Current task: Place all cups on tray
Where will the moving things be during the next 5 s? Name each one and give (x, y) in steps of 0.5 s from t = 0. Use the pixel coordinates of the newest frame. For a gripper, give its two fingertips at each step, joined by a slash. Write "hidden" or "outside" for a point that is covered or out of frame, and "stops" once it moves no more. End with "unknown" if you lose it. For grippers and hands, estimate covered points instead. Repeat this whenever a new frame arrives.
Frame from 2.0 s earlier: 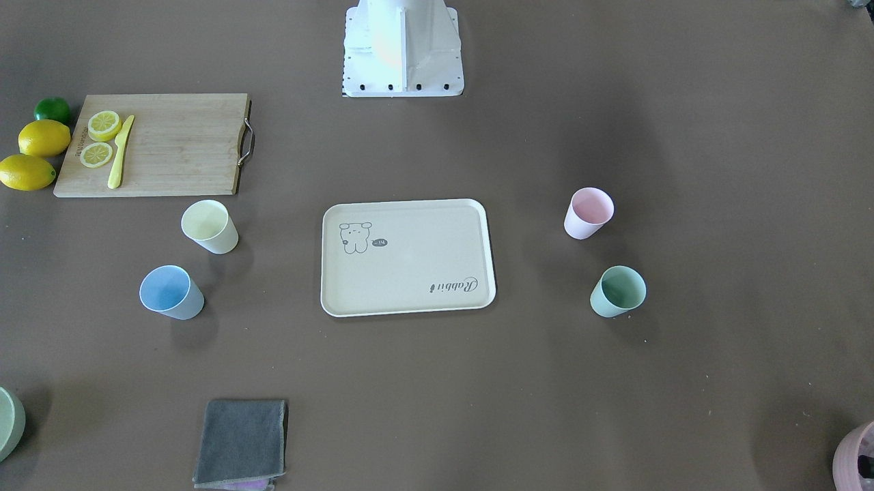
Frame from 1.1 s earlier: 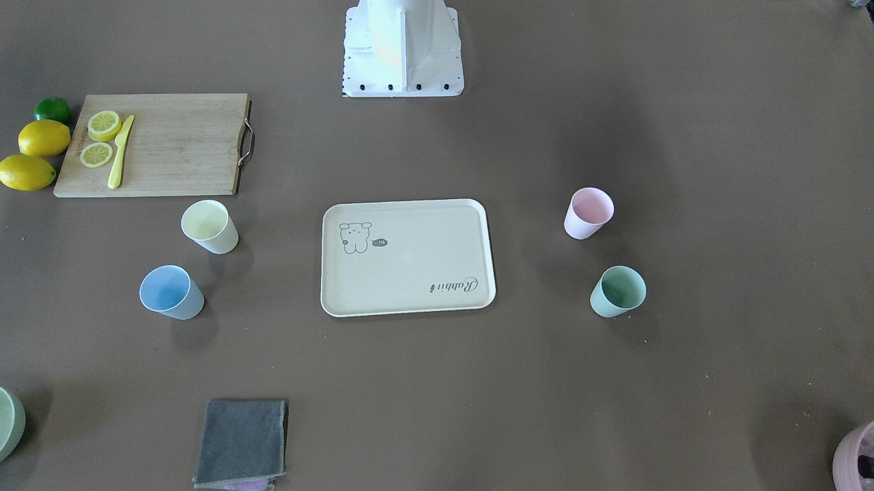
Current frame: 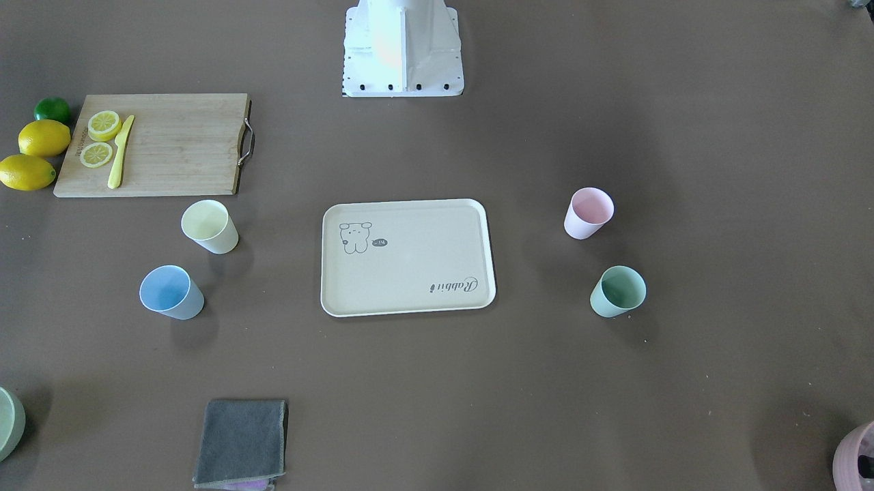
green cup: (617, 291) (617, 291) (617, 291) (617, 291) (617, 291) (616, 291) (615, 291) (600, 293) (570, 298) (510, 277) (462, 257)
robot's left gripper: outside outside outside/(849, 210) (788, 255)/(732, 237) (699, 288)/(647, 277) (669, 305)/(623, 295) (645, 305)/(612, 298) (627, 304)/(625, 303) (596, 309)/(595, 308) (524, 293)/(522, 293) (478, 265)/(477, 264)
robot's right gripper: outside outside outside outside (11, 236)/outside (18, 236)/outside (20, 237)/outside (22, 234)/outside (60, 223)/(9, 221) (107, 221)/(59, 216) (124, 242)/(73, 237)

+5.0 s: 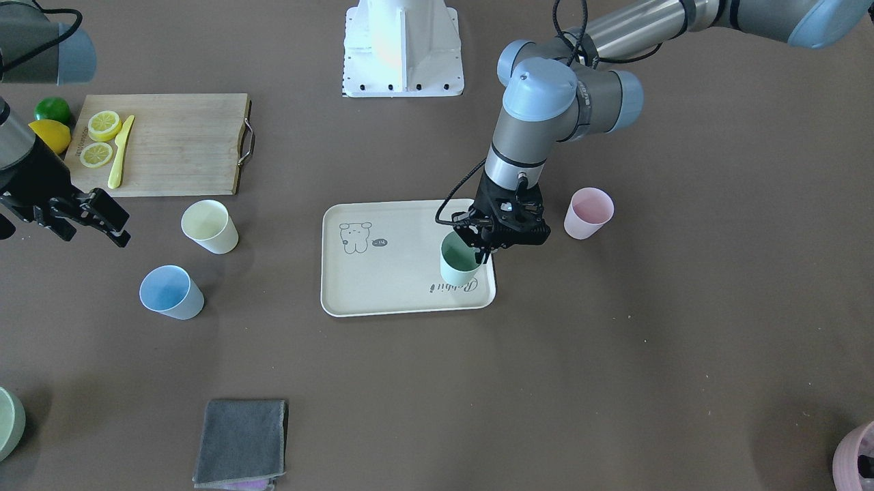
green cup: (462, 256) (468, 264) (474, 271) stops
blue cup: (171, 292) (171, 292) (171, 292) (171, 292) (172, 291) (178, 289) (185, 286) (238, 279) (292, 272) (345, 265) (351, 267)
robot's left gripper: (478, 264)/(477, 264) (485, 272)/(484, 272) (500, 277)/(476, 276) (552, 280)/(497, 273) (581, 277)/(525, 269) (585, 277)/(530, 269) (610, 265)/(552, 257) (694, 235)/(638, 227) (720, 220)/(669, 215) (687, 215)/(640, 212) (667, 215)/(621, 213)
robot's right gripper: (124, 240)/(73, 235) (123, 253)/(71, 248) (121, 257)/(68, 252) (124, 269)/(76, 263) (147, 283)/(106, 278) (162, 281)/(127, 277) (165, 281)/(163, 280) (206, 285)/(204, 285) (284, 263)/(282, 263) (328, 255)/(326, 254) (339, 262)/(337, 262)

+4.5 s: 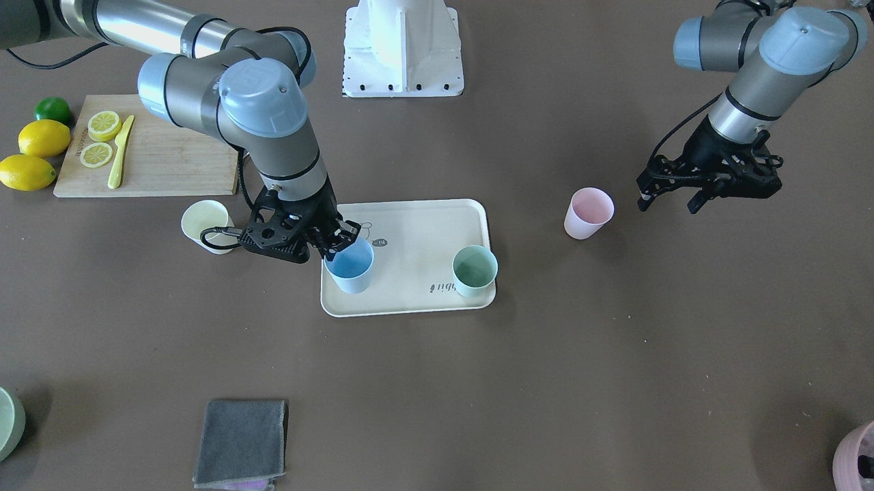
pink cup: (589, 213) (589, 213) (589, 213) (582, 210) (572, 207) (536, 200) (491, 192) (476, 195) (461, 198) (457, 201) (450, 204)
pale yellow cup: (209, 226) (209, 226) (209, 226) (209, 226) (209, 226) (209, 226) (209, 226) (209, 226) (209, 226) (219, 221) (238, 206)
robot's left gripper: (685, 214)/(639, 212) (665, 215)/(619, 213) (640, 213)/(595, 211) (618, 217)/(587, 216) (590, 216)/(588, 216) (558, 203)/(557, 203) (507, 198)/(505, 198) (483, 199)/(482, 199) (474, 201)/(473, 201) (474, 204)/(473, 204) (465, 207)/(464, 207)
robot's right gripper: (330, 255)/(328, 255) (340, 263)/(337, 262) (352, 265)/(313, 258) (283, 261)/(227, 255) (186, 243)/(127, 239) (164, 237)/(108, 233) (199, 234)/(147, 230) (213, 228)/(164, 224) (211, 225)/(175, 223) (196, 220)/(194, 220) (212, 205)/(211, 205)

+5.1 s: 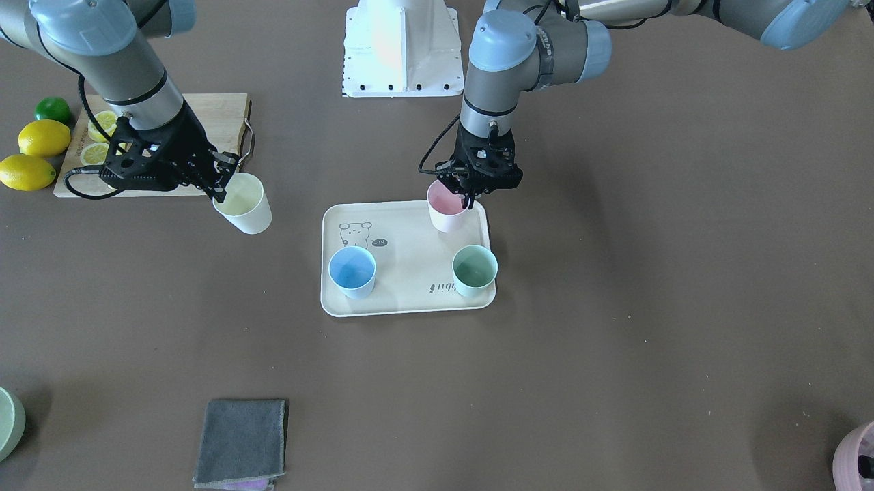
pale yellow cup: (242, 203) (287, 187) (322, 181) (336, 199) (350, 216) (351, 223) stops
robot's left gripper: (465, 210)/(463, 210) (484, 220)/(460, 220) (519, 224)/(468, 224) (551, 224)/(498, 221) (555, 223)/(503, 220) (561, 225)/(508, 221) (636, 224)/(581, 217) (862, 219)/(798, 206) outside outside outside
robot's right gripper: (220, 199)/(219, 199) (266, 177)/(264, 177) (310, 173)/(309, 173) (327, 192)/(326, 192) (335, 211)/(333, 211) (345, 215)/(319, 211) (280, 226)/(224, 223) (74, 236)/(2, 242) outside outside outside

